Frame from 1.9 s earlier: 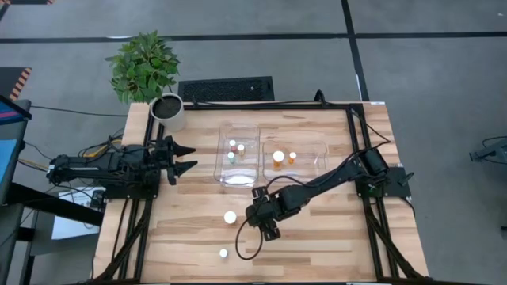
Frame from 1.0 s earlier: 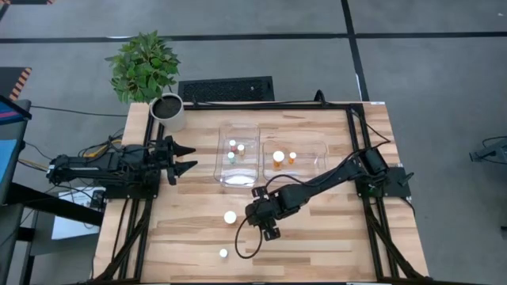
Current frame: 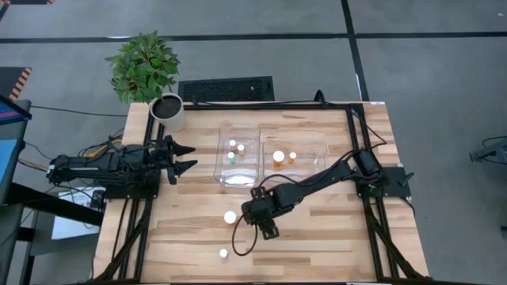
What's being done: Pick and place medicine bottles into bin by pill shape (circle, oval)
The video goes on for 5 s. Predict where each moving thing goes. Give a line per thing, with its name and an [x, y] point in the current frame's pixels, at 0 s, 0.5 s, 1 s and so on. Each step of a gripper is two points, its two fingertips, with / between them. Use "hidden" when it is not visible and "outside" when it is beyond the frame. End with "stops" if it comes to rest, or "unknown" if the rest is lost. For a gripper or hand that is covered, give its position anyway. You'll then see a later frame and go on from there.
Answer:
robot's right gripper: [259, 224]/[256, 212] [258, 223]/[255, 211] [259, 220]/[258, 213] [258, 219]/[256, 212] [252, 190]/[250, 183] [247, 155]/[247, 148] [245, 164]/[245, 158] [244, 165]/[243, 159] [243, 164]/[243, 158] [243, 165]/[242, 154] [260, 166]/[259, 154]

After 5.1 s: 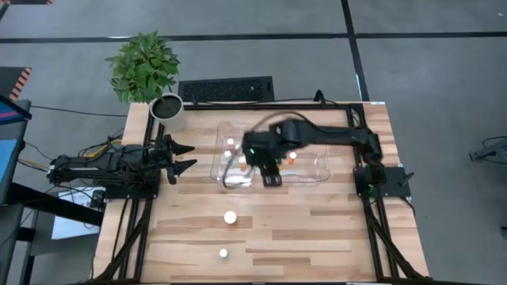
large orange pill bottle: [230, 218] hidden hidden hidden hidden hidden hidden hidden hidden hidden [304, 159]
robot's right gripper: [263, 173]/[263, 161] [245, 223]/[241, 210] [232, 228]/[226, 212] [230, 225]/[225, 209] [230, 225]/[225, 209] [231, 223]/[227, 211] [232, 221]/[228, 208] [269, 185]/[267, 172] [305, 157]/[309, 146] [303, 159]/[308, 150] [300, 163]/[305, 153]

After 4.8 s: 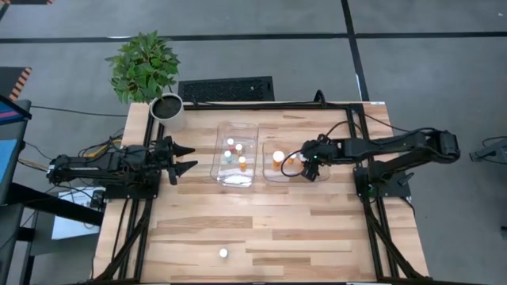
robot's right gripper: [301, 162]/[306, 153] [301, 163]/[305, 153] [299, 160]/[303, 150] [300, 161]/[305, 151] [301, 161]/[306, 150] [295, 151]/[301, 139] [265, 196]/[264, 180] [238, 231]/[235, 214] [226, 248]/[220, 232] [223, 262]/[216, 247] [224, 264]/[217, 249]

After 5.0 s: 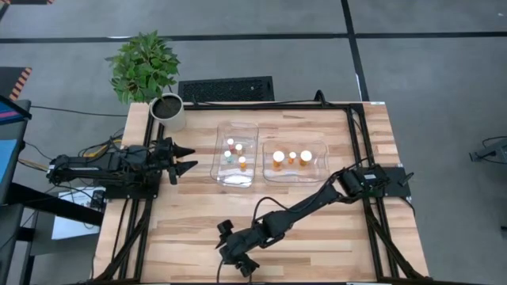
robot's right gripper: [224, 264]/[217, 249] [224, 261]/[217, 246] [225, 261]/[218, 246] [224, 262]/[217, 247] [224, 263]/[218, 248] [225, 261]/[219, 250] [224, 260]/[219, 249] [226, 262]/[220, 252] [225, 260]/[220, 251] [224, 259]/[221, 252] [227, 250]/[223, 243]

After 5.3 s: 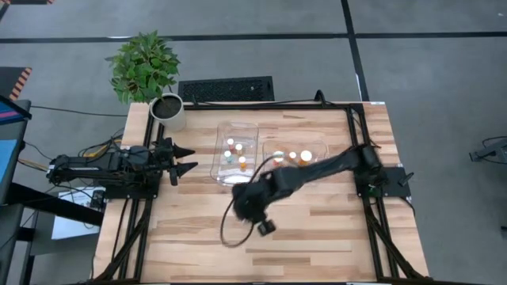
robot's right gripper: [245, 226]/[241, 219] [282, 170]/[282, 163] [284, 163]/[285, 157] [278, 172]/[279, 166] [281, 172]/[282, 167] [282, 175]/[284, 167] [286, 171]/[287, 160] [306, 159]/[307, 149] [313, 161]/[314, 151] stops

